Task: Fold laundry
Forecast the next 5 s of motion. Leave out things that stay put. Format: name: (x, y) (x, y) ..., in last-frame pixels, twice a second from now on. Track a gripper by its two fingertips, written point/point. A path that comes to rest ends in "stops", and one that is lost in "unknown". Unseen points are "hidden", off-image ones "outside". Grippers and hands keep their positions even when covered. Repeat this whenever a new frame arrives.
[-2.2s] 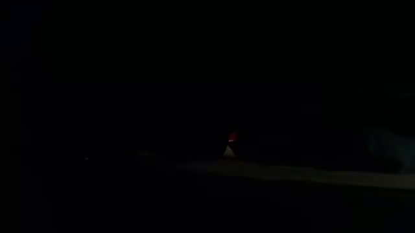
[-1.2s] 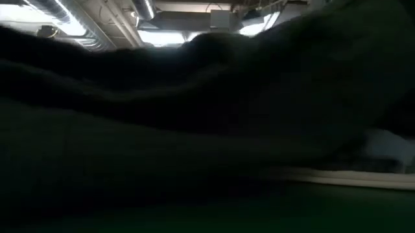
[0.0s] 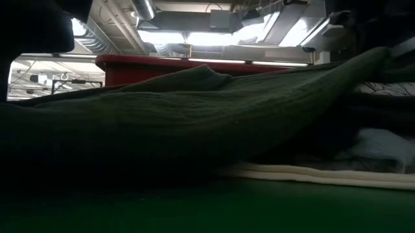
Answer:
green button-up shirt: (178, 123) (183, 132) (185, 136) (185, 136) (185, 136) (185, 136) (186, 135) (187, 134) (183, 132) (178, 129) (191, 108)
left gripper: (1, 120)/(0, 116) outside outside outside (29, 63)/(19, 63) (34, 64)/(24, 64) (63, 71)/(53, 73) (81, 89)/(72, 90) (44, 114)/(37, 114) (6, 139)/(1, 139) outside

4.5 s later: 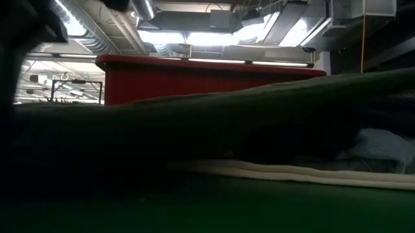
green button-up shirt: (178, 129) (191, 108) (203, 95) (213, 137) (217, 159) stops
left gripper: (6, 139)/(1, 139) outside outside outside outside outside outside (120, 100)/(113, 96) (119, 128)/(107, 120) (112, 134)/(98, 124) (106, 134)/(98, 127)
right gripper: outside outside outside outside outside outside outside (337, 60)/(330, 58) (326, 61)/(320, 60) (325, 67)/(318, 65) (339, 84)/(329, 78)

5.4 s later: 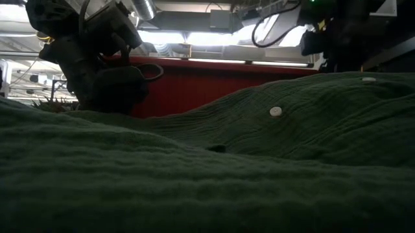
green button-up shirt: (217, 159) (217, 159) (217, 159) (217, 158) (216, 156) (215, 154) (214, 152) (212, 146) (209, 136) (207, 125) (207, 121)
left gripper: (104, 132)/(99, 130) (104, 132)/(99, 130) (105, 132)/(100, 130) (110, 127)/(104, 126) (113, 108)/(107, 106) (116, 88)/(110, 86) (118, 70)/(112, 69) (103, 46)/(97, 45) (90, 26)/(83, 25) outside outside
right gripper: (341, 97)/(329, 91) (337, 100)/(328, 96) (331, 107)/(325, 105) (331, 105)/(325, 103) (330, 97)/(324, 95) (330, 89)/(324, 87) (330, 81)/(324, 79) (346, 64)/(340, 62) (362, 49)/(355, 47) outside outside

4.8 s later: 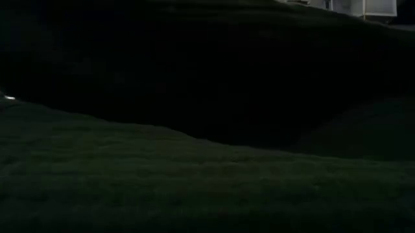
green button-up shirt: (207, 120) (207, 122) (204, 142) (204, 142) (204, 142) (215, 148) (220, 146) (224, 142) stops
left gripper: outside outside outside outside outside outside outside outside (22, 74)/(15, 74) (56, 71)/(50, 71) (117, 80)/(111, 81)

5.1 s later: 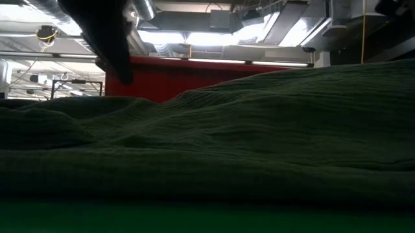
green button-up shirt: (224, 142) (224, 142) (224, 142) (224, 142) (224, 142) (225, 143) (227, 145) (230, 142) (230, 129) (228, 123) (227, 118)
left gripper: (130, 82)/(123, 83) (142, 86)/(136, 87) (155, 90)/(148, 90) (164, 95)/(158, 95) (171, 101)/(165, 101) (184, 114)/(176, 113) (179, 129)/(171, 128) (190, 118)/(183, 117) (233, 73)/(225, 74) (228, 71)/(220, 72) (213, 63)/(207, 64)
right gripper: outside outside (407, 71)/(397, 68) (409, 71)/(399, 68) (411, 70)/(403, 68) (411, 70)/(403, 68) (411, 70)/(403, 68) (413, 58)/(407, 57) (414, 38)/(410, 37) (399, 52)/(392, 50) (398, 57)/(390, 55)

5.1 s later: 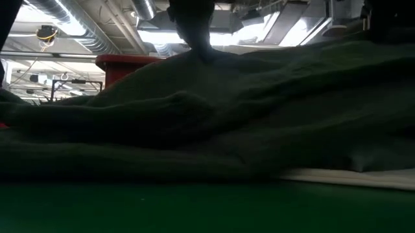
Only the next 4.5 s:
green button-up shirt: (227, 116) (224, 116) (224, 120) (225, 122) (226, 124) stops
left gripper: (211, 61)/(204, 61) (212, 69)/(206, 69) (213, 91)/(205, 89) (180, 66)/(173, 63) (147, 41)/(141, 38) (48, 84)/(42, 84) (48, 133)/(31, 126) (57, 133)/(30, 126) (73, 135)/(34, 128) (60, 141)/(37, 136)
right gripper: (398, 57)/(391, 55) (402, 66)/(395, 65) (402, 78)/(394, 76) stops

